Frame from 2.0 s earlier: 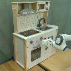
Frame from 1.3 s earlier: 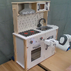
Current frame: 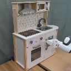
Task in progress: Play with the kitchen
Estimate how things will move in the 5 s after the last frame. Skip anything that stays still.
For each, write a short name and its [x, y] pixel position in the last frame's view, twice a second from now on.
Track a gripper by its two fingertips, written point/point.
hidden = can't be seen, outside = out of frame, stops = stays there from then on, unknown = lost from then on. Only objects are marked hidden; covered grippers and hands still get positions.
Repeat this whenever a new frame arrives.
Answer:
gripper: [46, 39]/[50, 39] [47, 39]/[51, 38] [48, 38]/[52, 38] [50, 37]/[54, 38] [51, 36]/[55, 37] [50, 35]/[54, 38] [49, 36]/[53, 39] [48, 38]/[51, 41] [46, 39]/[49, 43] [45, 40]/[47, 45] [44, 42]/[46, 47]

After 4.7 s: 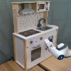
gripper: [44, 41]/[46, 45] [44, 43]/[46, 48] [44, 45]/[46, 49] [45, 45]/[45, 49] [45, 45]/[45, 49] [45, 45]/[44, 49] [45, 44]/[44, 49] [44, 44]/[43, 49] [43, 43]/[41, 48] [41, 43]/[40, 48] [40, 43]/[39, 48]

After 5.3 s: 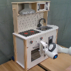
white oven door with window and gray handle: [36, 54] [36, 54] [37, 55] [37, 56] [38, 56] [38, 57] [39, 57] stops
gripper: [38, 44]/[38, 49] [38, 46]/[38, 46] [39, 46]/[39, 46] [40, 47]/[40, 47] [41, 48]/[41, 48] [42, 48]/[42, 48] [42, 49]/[42, 49] [44, 49]/[44, 49] [46, 50]/[46, 50] [47, 49]/[47, 49] [47, 49]/[47, 49]

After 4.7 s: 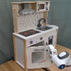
gripper: [47, 49]/[47, 49] [47, 48]/[47, 48] [47, 47]/[47, 47] [47, 43]/[47, 49] [48, 42]/[48, 47] [48, 39]/[49, 44] [49, 36]/[51, 42] [50, 35]/[52, 40] [50, 34]/[53, 39] [51, 34]/[54, 39] [51, 34]/[55, 39]

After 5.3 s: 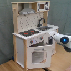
gripper: [51, 34]/[56, 39] [51, 36]/[56, 40] [50, 37]/[56, 41] [50, 38]/[56, 41] [49, 39]/[55, 41] [48, 39]/[54, 41] [47, 40]/[53, 41] [45, 41]/[52, 42] [44, 43]/[50, 43] [43, 44]/[49, 43] [42, 44]/[48, 44]

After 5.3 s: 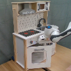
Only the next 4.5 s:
white oven door with window and gray handle: [39, 57] [39, 57] [39, 57] [39, 57] [39, 57] [39, 58] [40, 59] [40, 60] [39, 61] [39, 61]
gripper: [42, 45]/[47, 45] [43, 46]/[46, 46] [44, 46]/[44, 46] [43, 47]/[43, 47] [42, 48]/[42, 48] [42, 50]/[42, 50] [40, 52]/[40, 52] [40, 52]/[40, 52] [40, 50]/[40, 50] [40, 49]/[40, 49]

